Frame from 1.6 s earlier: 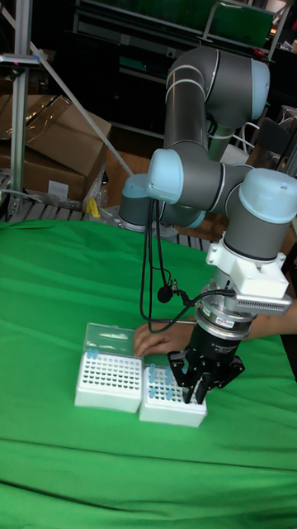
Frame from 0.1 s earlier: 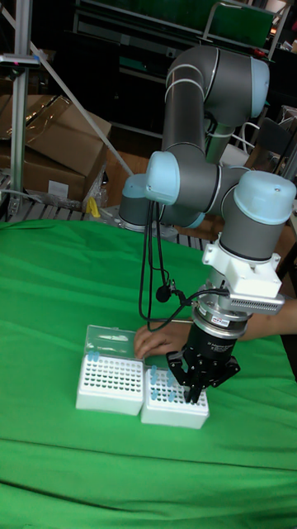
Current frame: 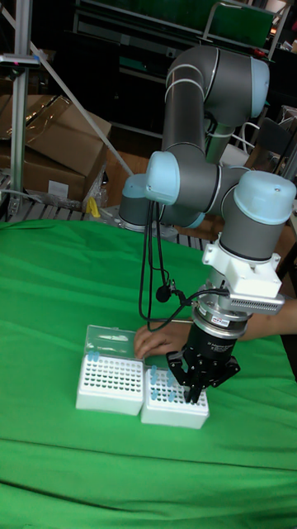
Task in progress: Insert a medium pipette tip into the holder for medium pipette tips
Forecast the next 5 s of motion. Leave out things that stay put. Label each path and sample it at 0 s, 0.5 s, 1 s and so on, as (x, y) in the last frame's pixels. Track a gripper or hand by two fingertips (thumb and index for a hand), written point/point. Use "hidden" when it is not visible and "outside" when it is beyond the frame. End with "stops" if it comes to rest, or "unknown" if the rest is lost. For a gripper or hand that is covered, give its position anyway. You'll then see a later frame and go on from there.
white pipette tip box with clear lid: (111, 373) (110, 371) (109, 369) (109, 369) (109, 370) (111, 372) (113, 374) (115, 376) stops
white pipette tip box with clear lid: (174, 387) (173, 385) (172, 382) (172, 382) (172, 383) (174, 385) (175, 393) (175, 402) (175, 407) stops
blue pipette tip: (191, 399) (190, 393) (189, 387) (188, 379) (188, 372) (182, 357) (162, 351) (139, 348) (125, 346) (120, 347) (115, 348)
blue pipette tip: hidden hidden (182, 369) (183, 370) (184, 372) (186, 374) (187, 382) (189, 392) (190, 398) stops
blue pipette tip: (172, 397) (170, 392) (169, 387) (169, 389) (169, 392) (172, 395) (170, 402) (168, 411) (167, 416) stops
blue pipette tip: (170, 381) (169, 377) (167, 374) (167, 375) (168, 377) (170, 380) (171, 388) (171, 396) (171, 401) stops
black two-finger gripper: (188, 402)/(194, 403) (189, 393)/(196, 394) (190, 385)/(197, 386) (191, 376)/(197, 377) (191, 368)/(198, 368) (185, 351)/(192, 352) (164, 344)/(172, 345) (141, 340)/(148, 341) (127, 338)/(133, 339) (122, 340)/(128, 340) (117, 341)/(123, 341)
human hand: (145, 355)/(139, 358) (145, 353)/(138, 356) (144, 351)/(137, 355) (144, 351)/(137, 355) (144, 351)/(138, 356) (146, 353)/(140, 357) (152, 359)/(143, 361) (159, 365)/(147, 364) (165, 366)/(151, 365) (172, 357)/(160, 357) (179, 347)/(169, 348)

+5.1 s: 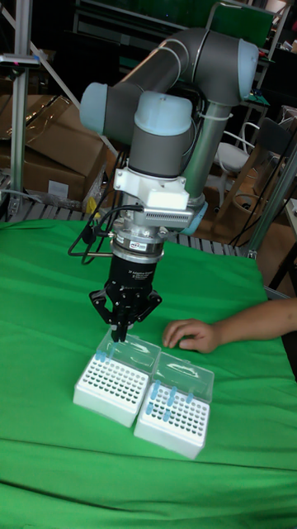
white pipette tip box with clear lid: (175, 407) (175, 407) (175, 407) (175, 407) (176, 407) (176, 407) (178, 403) (180, 401) (180, 403) stops
blue pipette tip: (114, 348) (113, 351) (111, 354) (110, 357) stops
blue pipette tip: (190, 398) (190, 398) (190, 398) (190, 398) (190, 399) (190, 399) (193, 395) (194, 393) (194, 395) (194, 397) (194, 398)
blue pipette tip: (167, 416) (167, 416) (167, 416) (167, 416) (166, 416) (166, 415) (169, 411) (171, 409) (170, 410) stops
blue pipette tip: (171, 401) (171, 401) (171, 401) (171, 401) (171, 401) (171, 401) (173, 397) (175, 395) (175, 396) stops
black two-finger gripper: (116, 342)/(123, 342) (114, 343)/(123, 342) (112, 344)/(124, 343) (111, 346)/(125, 344) (139, 356)/(153, 355) (167, 366)/(181, 366) (184, 380)/(199, 380) (192, 391)/(207, 391) (192, 395)/(205, 395) (192, 398)/(204, 399) (189, 402)/(199, 403)
human hand: (180, 345)/(170, 347) (180, 344)/(171, 347) (179, 344)/(172, 348) (179, 344)/(173, 348) (185, 353)/(179, 358) (191, 363)/(184, 368) (195, 363)/(186, 366) (197, 362)/(186, 363) (196, 363)/(185, 364) stops

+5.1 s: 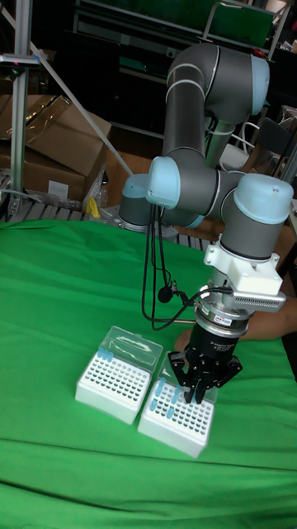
white pipette tip box with clear lid: (179, 405) (179, 402) (179, 400) (178, 397) (180, 399) (181, 399) (181, 399) (181, 399) (181, 400) stops
blue pipette tip: (194, 398) (194, 393) (194, 388) (195, 382) (194, 368) (176, 358) (148, 351) (130, 348) (124, 349) (121, 351) (120, 353)
blue pipette tip: (170, 413) (170, 410) (171, 407) (171, 403) (172, 408) (173, 410) stops
blue pipette tip: (174, 399) (174, 396) (174, 393) (173, 390) (175, 394) (176, 395) stops
black two-finger gripper: (188, 403)/(199, 403) (190, 395)/(200, 396) (193, 387)/(201, 388) (195, 379)/(202, 381) (194, 365)/(201, 366) (177, 355)/(184, 356) (148, 347)/(156, 348) (130, 342)/(138, 343) (125, 344)/(132, 345) (121, 346)/(129, 347) (120, 349)/(127, 349)
human hand: (195, 365)/(184, 365) (194, 364)/(183, 363) (192, 363)/(183, 360) (191, 361)/(183, 358) (196, 360)/(185, 359) (192, 356)/(178, 354) (182, 352)/(166, 345) (177, 350)/(159, 340) (176, 353)/(159, 347) (176, 355)/(159, 353) (177, 356)/(161, 355)

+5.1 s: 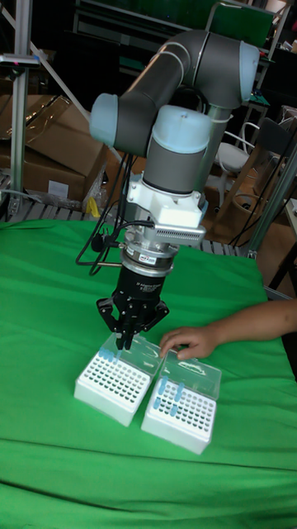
blue pipette tip: (120, 354) (118, 356) (117, 358) stops
blue pipette tip: (174, 411) (174, 410) (174, 409) (174, 408) (174, 406) (174, 406) (175, 407) (175, 407) (176, 409) (177, 410) (177, 399)
black two-finger gripper: (120, 349)/(127, 350) (121, 353)/(131, 352) (122, 356)/(136, 355) (129, 361)/(144, 360) (151, 373)/(166, 372) (159, 387)/(173, 387) (167, 401)/(181, 401) (172, 410)/(184, 411) (172, 413)/(182, 413) (172, 415)/(181, 416) (173, 402)/(181, 403)
human hand: (178, 357)/(161, 356) (176, 355)/(161, 355) (174, 354)/(160, 354) (174, 353)/(160, 353) (179, 352)/(164, 351) (179, 352)/(166, 350) (180, 352)/(167, 349) (180, 352)/(168, 349) (180, 353)/(168, 350) (181, 354)/(168, 351) (183, 353)/(171, 351)

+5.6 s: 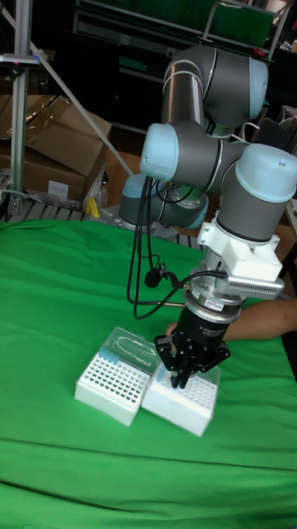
white pipette tip box with clear lid: (181, 390) (181, 397) (182, 397) (183, 397) (184, 397) (185, 397) (185, 396) (185, 392) (183, 388) stops
blue pipette tip: (111, 358) (110, 357) (110, 357) (109, 359) (106, 362) stops
blue pipette tip: (116, 360) (115, 360) (115, 360) (114, 361) (112, 363) stops
blue pipette tip: (177, 386) (175, 400) (178, 392) (167, 379) (153, 363) (139, 351) (127, 351) (122, 355) (120, 357) (119, 360) (117, 363)
blue pipette tip: hidden hidden (178, 391) (179, 392) (180, 392) (181, 392) (181, 391) (182, 387) (180, 385) stops
black two-finger gripper: (174, 387)/(182, 388) (175, 397)/(183, 397) (178, 388)/(186, 389) (168, 374)/(175, 375) (153, 358)/(161, 359) (139, 346)/(146, 347) (127, 346)/(134, 346) (123, 348)/(130, 349) (121, 351)/(129, 351) (127, 355)/(137, 355) (136, 361)/(150, 360)
human hand: (185, 351)/(173, 350) (186, 352)/(174, 349) (187, 352)/(175, 349) (166, 347)/(154, 344) (140, 340)/(127, 337) (135, 339)/(120, 334) (198, 356)/(174, 342) (190, 350)/(172, 342) (182, 345)/(167, 340) (179, 344)/(164, 338) (179, 345)/(165, 339)

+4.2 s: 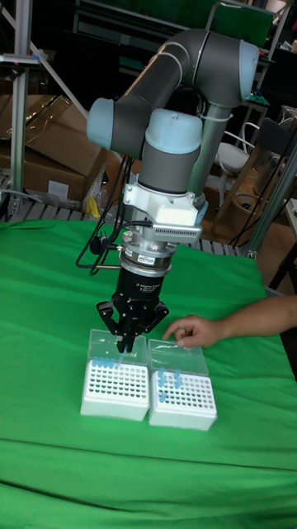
blue pipette tip: (121, 357) (119, 361) (117, 364) stops
blue pipette tip: (178, 384) (178, 384) (178, 384) (178, 385) (178, 386) (178, 387) (178, 386) (179, 385) (179, 384) (181, 381) (182, 377)
black two-finger gripper: (121, 352)/(129, 352) (131, 358)/(142, 357) (141, 363)/(155, 363) (155, 372)/(168, 372) (168, 381)/(181, 381) (179, 388)/(191, 389) (178, 388)/(187, 388) (176, 388)/(184, 388) (176, 386)/(183, 387) (179, 380)/(186, 380) (183, 373)/(189, 374)

